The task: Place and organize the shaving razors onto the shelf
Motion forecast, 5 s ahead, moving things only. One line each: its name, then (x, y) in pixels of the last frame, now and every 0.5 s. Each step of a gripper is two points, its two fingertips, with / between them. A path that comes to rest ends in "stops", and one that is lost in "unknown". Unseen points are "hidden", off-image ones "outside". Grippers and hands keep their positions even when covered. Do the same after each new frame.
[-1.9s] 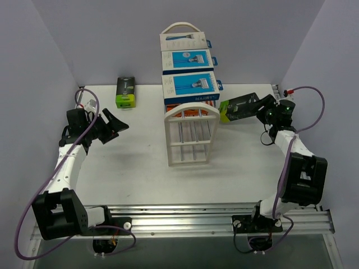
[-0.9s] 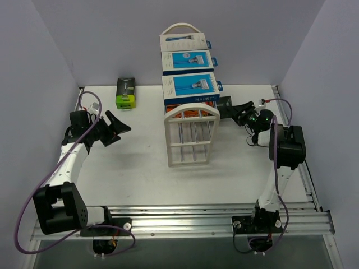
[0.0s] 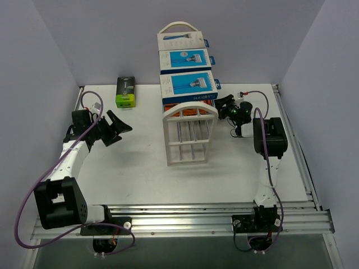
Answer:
robot's right gripper: (209, 102)/(210, 107) (204, 97)/(205, 102) (198, 96)/(200, 100) (195, 97)/(197, 102) (194, 97)/(196, 102) (194, 97)/(196, 102) (193, 96)/(196, 102) (193, 94)/(197, 102) (193, 96)/(201, 104) (196, 95)/(204, 102) (195, 94)/(203, 101)

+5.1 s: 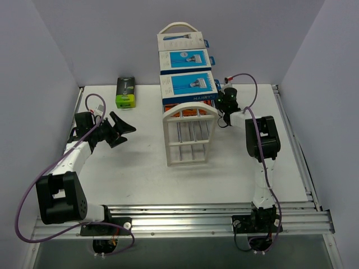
robot's left gripper: (127, 138)/(135, 129) (127, 138)/(135, 129) (127, 138)/(135, 128) (127, 138)/(135, 128) (127, 138)/(135, 128) (117, 137)/(128, 128) (117, 129)/(122, 118) (124, 113)/(127, 104) (125, 114)/(127, 108) (125, 109)/(126, 105) (125, 109)/(126, 105)
robot's right gripper: (193, 93)/(202, 100) (192, 92)/(201, 99) (192, 92)/(200, 99) (192, 92)/(200, 99) (209, 99)/(215, 109) (221, 107)/(225, 118) (230, 115)/(228, 127) (232, 114)/(229, 126) stops

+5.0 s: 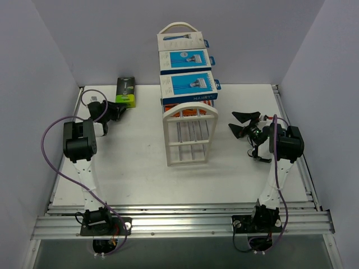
black and green razor box: (126, 92) (126, 92) (126, 92) (124, 96) (129, 112) (135, 128) (141, 132) (135, 134) (138, 137) (142, 142) (145, 145)
robot's left gripper: (125, 108)/(126, 104) (125, 106)/(125, 103) (124, 106)/(124, 105) (123, 109)/(123, 109) (126, 127)/(126, 127) (124, 140)/(124, 140) (127, 139)/(127, 139) (132, 137)/(132, 137) (136, 137)/(136, 137) (144, 134)/(144, 134) (146, 140)/(146, 140)
robot's right gripper: (233, 115)/(229, 126) (232, 115)/(229, 127) (232, 115)/(229, 127) (231, 116)/(232, 127) (236, 120)/(245, 132) (237, 125)/(249, 136) (235, 132)/(248, 143) stops

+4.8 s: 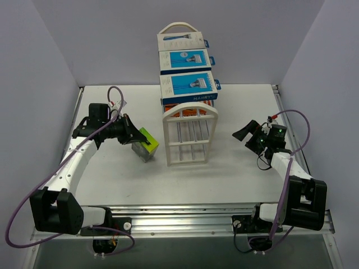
black and green razor box: (145, 145) (146, 145) (146, 146) (140, 144) (136, 143) stops
robot's left gripper: (146, 138)/(146, 138) (144, 141)/(144, 141) (142, 140)/(142, 140) (135, 136)/(146, 126) (129, 136)/(142, 126) (125, 131)/(138, 121) (114, 133)/(130, 122) (119, 135)/(135, 124) (122, 136)/(137, 125) (122, 137)/(138, 127) (127, 136)/(139, 129)

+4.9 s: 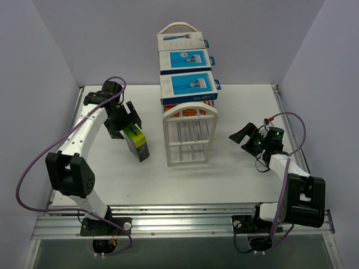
black and green razor box: (136, 143) (137, 142) (140, 144) (142, 124) (150, 119) (160, 120) (172, 126) (176, 128) (179, 127) (179, 131) (171, 129)
robot's left gripper: (124, 138)/(140, 128) (133, 133)/(135, 132) (132, 137)/(136, 135) (129, 120)/(131, 117) (138, 117)/(139, 115) (146, 119)/(146, 116) (156, 124)/(156, 122) (160, 125)/(160, 122) (164, 124)/(163, 121) (163, 128)/(162, 118) (154, 131)/(157, 121)

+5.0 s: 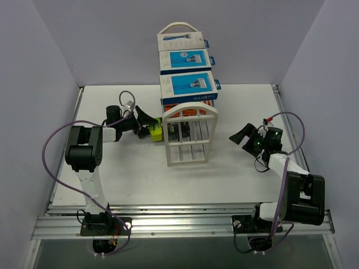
black and green razor box: (170, 129) (170, 129) (172, 129) (178, 130) (181, 130) stops
robot's left gripper: (154, 131)/(158, 121) (151, 137)/(158, 128) (156, 133)/(164, 125) (161, 128)/(169, 120) (163, 128)/(171, 120) (159, 129)/(169, 122) (154, 129)/(165, 123) (150, 129)/(157, 124) (153, 125)/(153, 125) (159, 128)/(159, 128) (162, 127)/(162, 127)
robot's right gripper: (230, 138)/(243, 147) (230, 138)/(243, 147) (230, 138)/(243, 147) (227, 138)/(239, 146) (216, 130)/(225, 135) (215, 127)/(224, 132) (215, 127)/(224, 132) (217, 130)/(219, 131) (211, 125)/(212, 126) (205, 124)/(206, 124) (202, 125)/(203, 126)

